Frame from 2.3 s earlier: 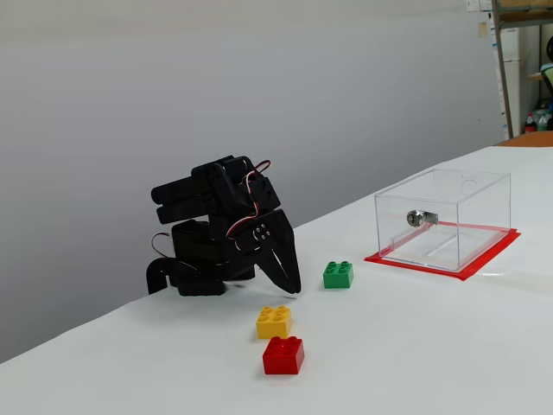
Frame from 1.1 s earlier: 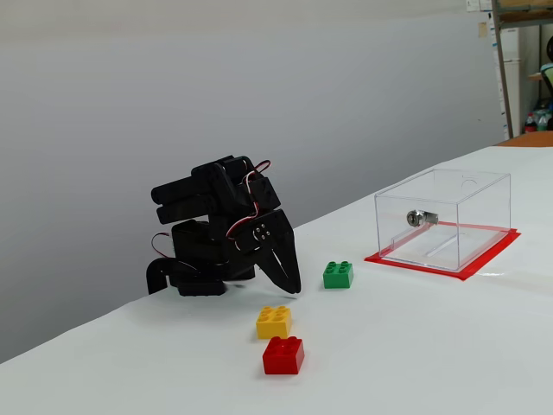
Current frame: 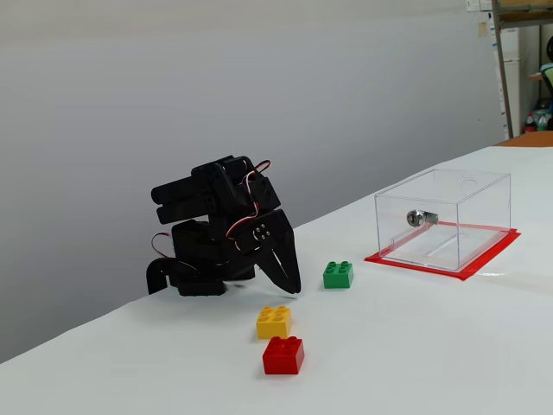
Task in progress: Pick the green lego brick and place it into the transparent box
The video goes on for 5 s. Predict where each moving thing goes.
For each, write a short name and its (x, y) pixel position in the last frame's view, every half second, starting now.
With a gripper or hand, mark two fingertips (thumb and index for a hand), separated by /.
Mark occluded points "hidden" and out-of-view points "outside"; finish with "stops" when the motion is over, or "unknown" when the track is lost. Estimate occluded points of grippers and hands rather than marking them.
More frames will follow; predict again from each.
gripper: (296, 290)/(296, 290) (296, 290)/(296, 290) (296, 290)/(296, 290) (296, 281)/(296, 281) (296, 254)/(296, 254) (315, 236)/(315, 236) (326, 225)/(326, 225) (326, 238)/(326, 238) (336, 236)/(336, 237) (338, 237)/(335, 245) (329, 246)/(320, 269)

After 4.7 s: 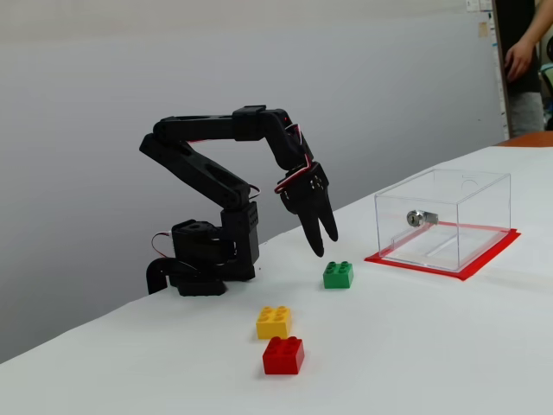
green lego brick: (338, 275) (338, 275) (338, 275) (338, 275) (339, 276) (344, 267) (349, 256) (355, 239) (365, 198) (377, 162) (399, 145)
human hand: (505, 67)/(508, 80) (505, 71)/(507, 89) (515, 80)/(514, 95) outside (533, 93)/(531, 106) outside outside outside outside outside (524, 36)/(528, 48)
gripper: (335, 238)/(327, 258) (327, 250)/(319, 272) (340, 250)/(335, 272) (336, 260)/(331, 283) (339, 266)/(334, 290) (341, 271)/(337, 290) (342, 273)/(340, 281) (359, 240)/(358, 248) (369, 199)/(368, 206) (384, 161)/(384, 167) (395, 147)/(401, 152)

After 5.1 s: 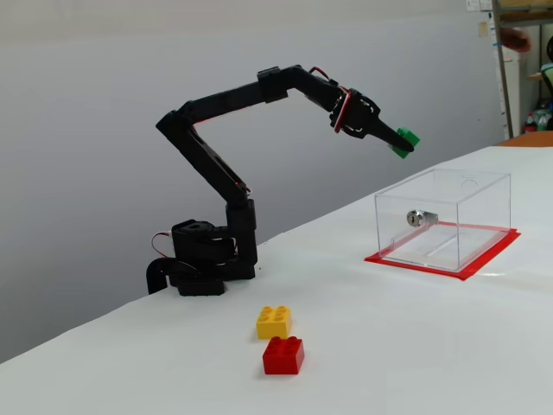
green lego brick: (404, 143) (425, 154) (440, 171) (440, 226) stops
human hand: (524, 36)/(528, 48) (547, 57)/(544, 67) outside outside outside outside outside outside outside outside outside
gripper: (399, 148)/(405, 153) (414, 159)/(422, 163) (424, 173)/(433, 178) (422, 173)/(438, 181) (424, 167)/(438, 174) (421, 161)/(421, 161) (392, 160)/(392, 160) (367, 176)/(367, 176) (334, 207)/(334, 207) (338, 235)/(338, 235) (333, 270)/(333, 270)

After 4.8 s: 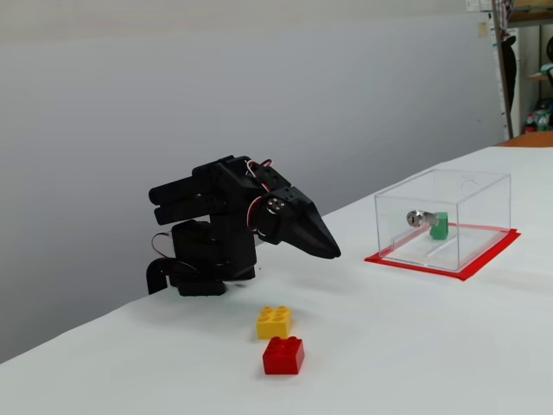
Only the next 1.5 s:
gripper: (337, 257)/(337, 257) (324, 282)/(324, 282) (299, 289)/(299, 289) (299, 289)/(299, 289)

